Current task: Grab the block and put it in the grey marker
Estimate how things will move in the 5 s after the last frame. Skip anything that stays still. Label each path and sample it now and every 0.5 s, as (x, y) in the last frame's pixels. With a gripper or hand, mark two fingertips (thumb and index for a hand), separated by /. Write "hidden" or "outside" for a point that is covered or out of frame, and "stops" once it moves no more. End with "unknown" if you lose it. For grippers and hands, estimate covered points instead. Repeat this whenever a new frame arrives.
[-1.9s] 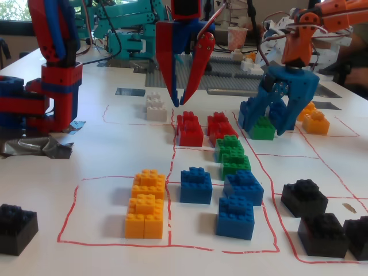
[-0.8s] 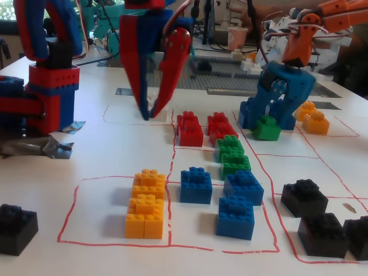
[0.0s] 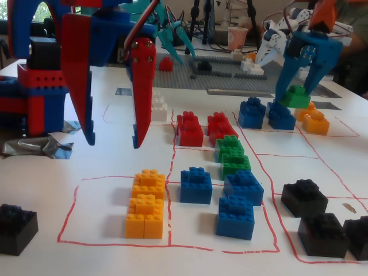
orange block: (145, 217) (145, 217) (145, 217) (145, 217) (145, 217) (145, 217) (144, 217) (137, 217) (139, 177) (179, 100) (181, 79)
green block: (296, 97) (294, 75) (304, 82) (319, 86) (320, 91) (321, 96) (322, 99) stops
left gripper: (91, 145)/(136, 148) (92, 167)/(153, 170) (95, 192)/(171, 196) (110, 204)/(178, 210) (111, 208)/(177, 215) (112, 212)/(175, 219) (113, 215)/(170, 223) (118, 217)/(160, 225) (117, 181)/(162, 186) (155, 109)/(197, 111) (160, 87)/(196, 84)
right gripper: (278, 102)/(306, 95) (281, 76)/(305, 74) (293, 84)/(314, 82) (308, 87)/(329, 85) (307, 89)/(332, 89) (307, 90)/(334, 93) (318, 87)/(338, 88) (324, 90)/(328, 91) (323, 113)/(328, 114) (319, 121)/(323, 124) (318, 123)/(322, 126)

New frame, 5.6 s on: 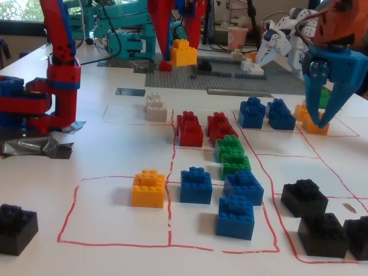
orange block: (183, 53) (164, 56) (144, 59) (136, 65) (135, 73) (135, 81) (135, 83) (133, 88) stops
left gripper: (167, 60)/(194, 51) (149, 63)/(172, 54) (131, 66)/(151, 58) (124, 72)/(141, 64) (124, 80)/(140, 71) (123, 87)/(139, 78) (125, 90)/(140, 80) (123, 87)/(141, 82) (124, 74)/(138, 72) (144, 54)/(149, 53) (176, 50)/(180, 49)
right gripper: (317, 125)/(321, 128) (318, 126)/(321, 129) (319, 126)/(322, 129) (324, 131)/(326, 135) (332, 139)/(333, 144) (340, 138)/(342, 143) stops

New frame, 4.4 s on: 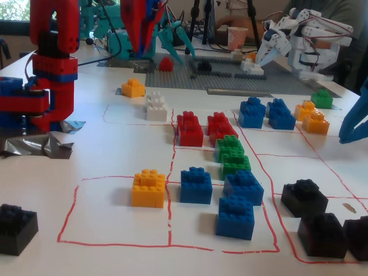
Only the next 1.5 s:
green block: hidden (269, 124) (269, 140) (269, 140)
left gripper: (137, 56)/(142, 55) (172, 47)/(175, 45) (193, 62)/(198, 61) (195, 85)/(201, 83)
human hand: outside (279, 135)/(263, 137) (287, 143)/(251, 133) (314, 139)/(300, 129)

